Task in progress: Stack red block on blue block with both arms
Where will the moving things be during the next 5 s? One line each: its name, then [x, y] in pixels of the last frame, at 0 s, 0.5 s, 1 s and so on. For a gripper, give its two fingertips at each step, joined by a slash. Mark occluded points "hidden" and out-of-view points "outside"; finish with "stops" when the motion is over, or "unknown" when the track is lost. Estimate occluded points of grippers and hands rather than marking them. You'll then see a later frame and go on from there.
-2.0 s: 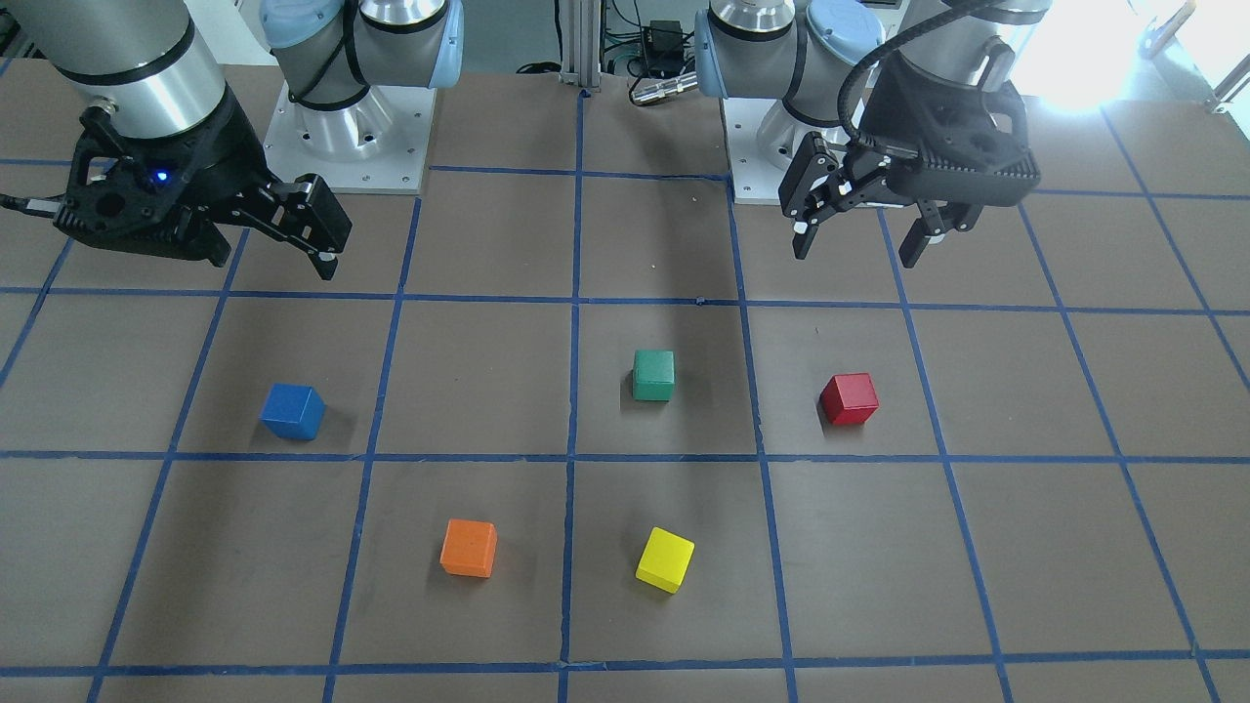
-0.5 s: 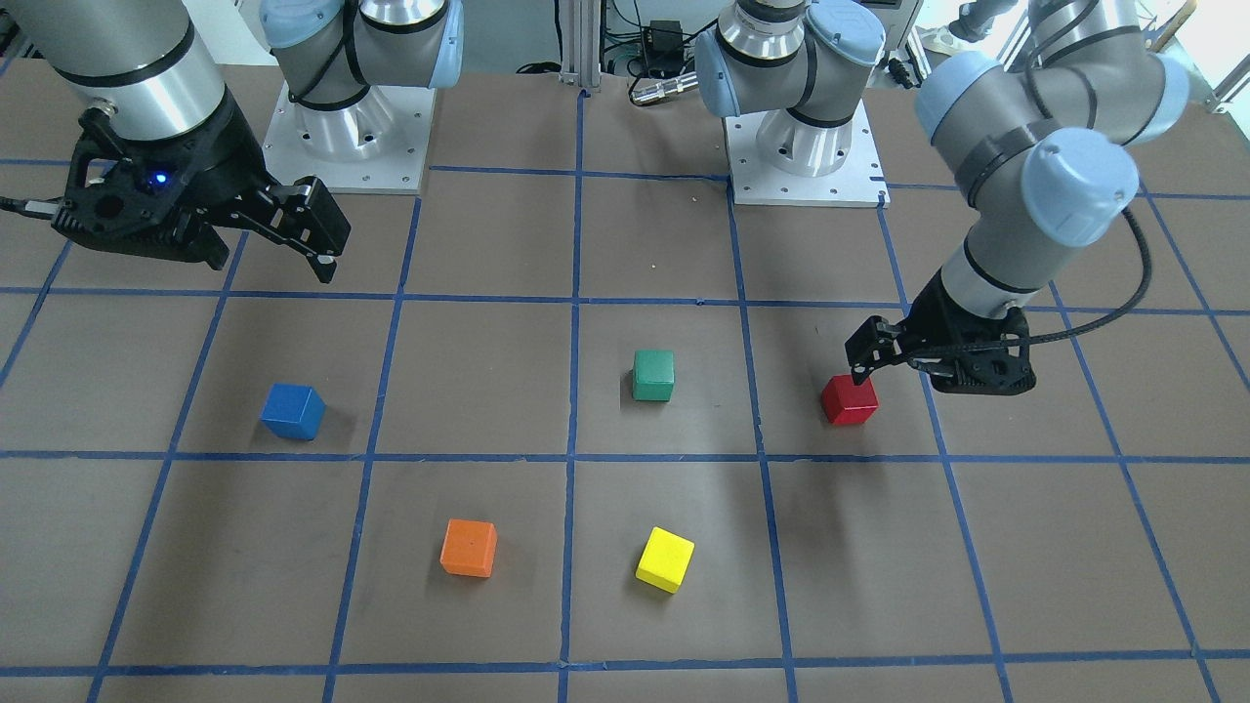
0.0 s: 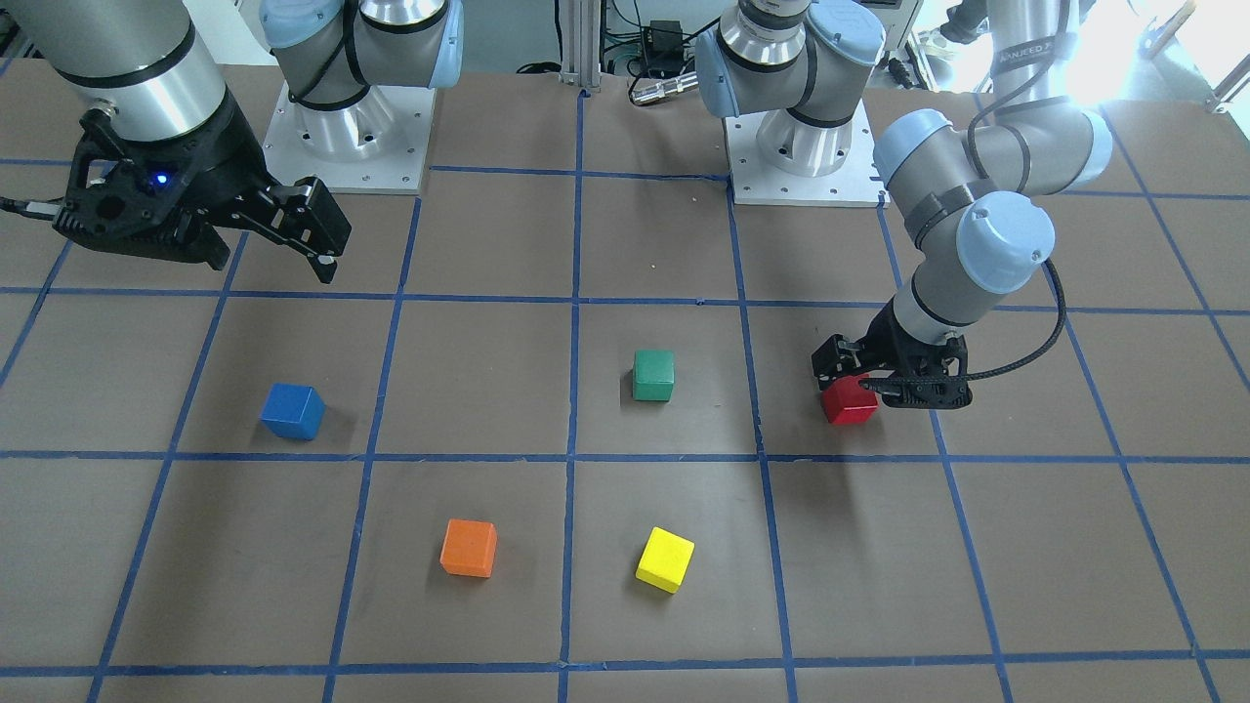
red block: [848, 400] [852, 404] [857, 407] [792, 405] [675, 399] [558, 393] [530, 399] [514, 406] stops
robot's left gripper: [887, 386]/[823, 384] [879, 388]/[817, 387] [870, 393]/[832, 392] [868, 409]/[827, 407] [738, 404]/[693, 401] [578, 383]/[534, 380] [539, 396]/[497, 395] [539, 398]/[493, 397] [572, 386]/[499, 384] [703, 382]/[622, 381] [815, 326]/[729, 321]
robot's right gripper: [326, 274]/[228, 264] [326, 275]/[227, 264] [325, 274]/[226, 264] [324, 274]/[225, 264] [322, 275]/[224, 265] [322, 275]/[224, 265] [322, 275]/[223, 265] [321, 274]/[222, 265] [327, 275]/[229, 264] [406, 299]/[316, 290] [491, 356]/[414, 348]

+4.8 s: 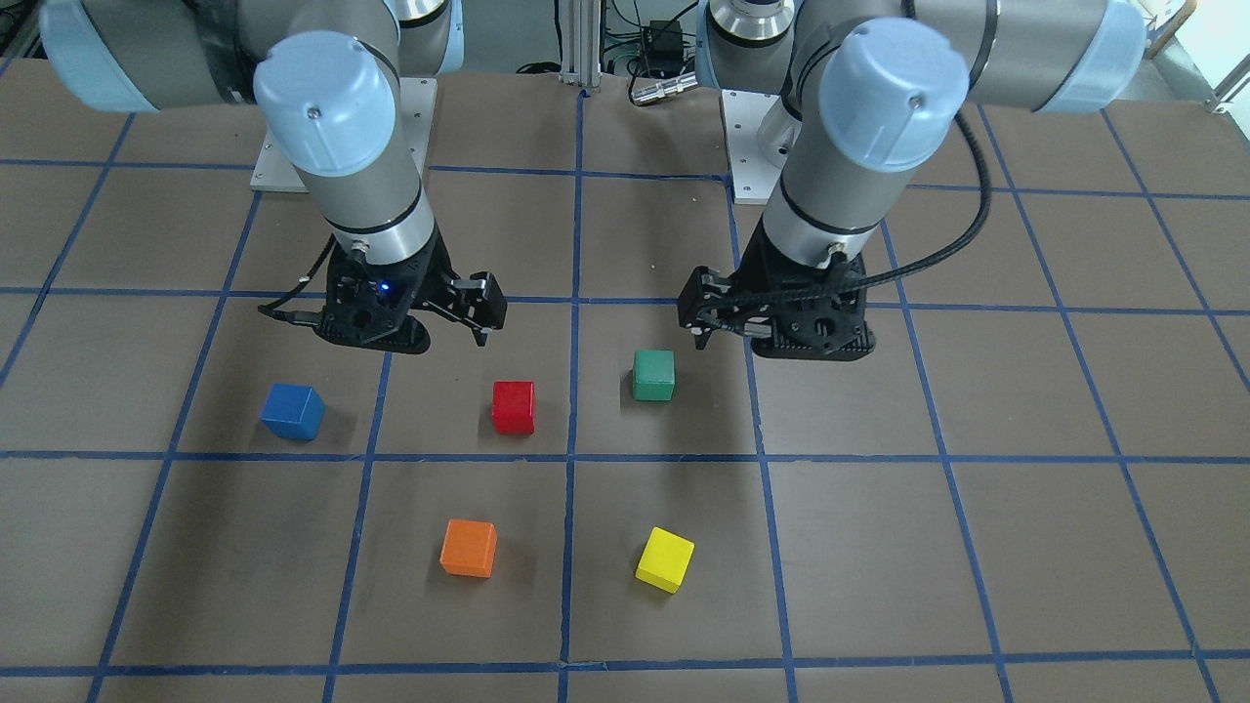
red block: [514, 406] [514, 406] [514, 406] [511, 406] [439, 399] [367, 393] [299, 387] [278, 385] stops
robot's left gripper: [786, 345]/[702, 342] [854, 302]/[766, 295] [851, 279]/[765, 271] stops
robot's right gripper: [479, 338]/[398, 330] [514, 391]/[444, 382] [540, 403]/[472, 397] [543, 423]/[484, 418] [521, 436]/[480, 431] [436, 413]/[391, 410] [326, 409]/[279, 408] [290, 410]/[245, 409] stops

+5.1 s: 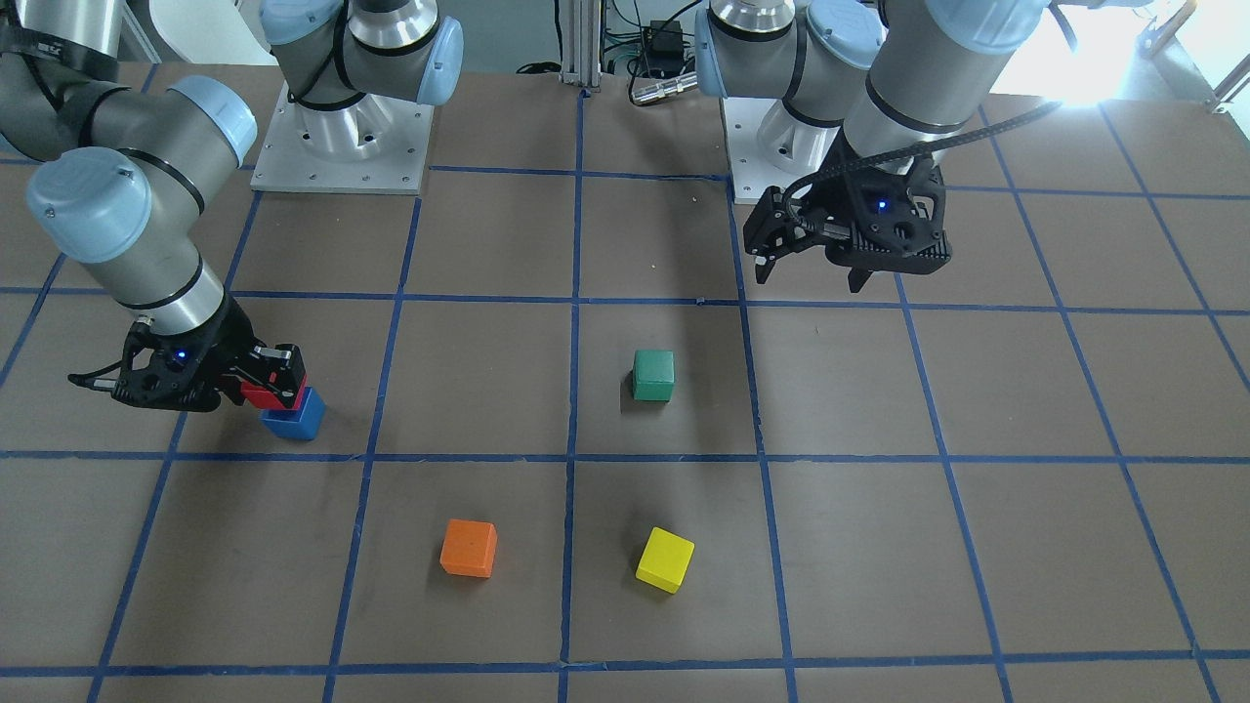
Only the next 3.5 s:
robot's right gripper: [292, 410]/[249, 408] [292, 411]/[248, 409] [292, 416]/[248, 413] [302, 413]/[232, 410] [277, 392]/[194, 388] [357, 283]/[263, 279] [400, 270]/[305, 265] [357, 279]/[262, 267]

